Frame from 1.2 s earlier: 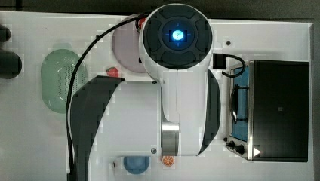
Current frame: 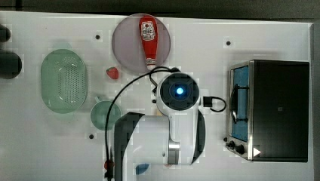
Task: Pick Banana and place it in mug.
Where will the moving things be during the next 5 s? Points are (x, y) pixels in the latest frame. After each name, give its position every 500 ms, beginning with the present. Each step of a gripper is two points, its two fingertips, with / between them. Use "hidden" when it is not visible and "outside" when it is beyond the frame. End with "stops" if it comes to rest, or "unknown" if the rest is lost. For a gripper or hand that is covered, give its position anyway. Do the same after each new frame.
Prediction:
yellow peeled banana: (163, 115) (163, 115) (163, 115) (166, 116) (169, 116) (147, 104) (130, 95) hidden hidden hidden hidden
gripper: (181, 118)/(163, 99) (176, 119)/(160, 106) (177, 113)/(163, 103) (170, 110)/(162, 105) (175, 118)/(167, 112) (176, 108)/(165, 100) (126, 119)/(115, 113) (95, 126)/(87, 119) (104, 119)/(96, 110) (113, 122)/(98, 105) (117, 122)/(102, 103)

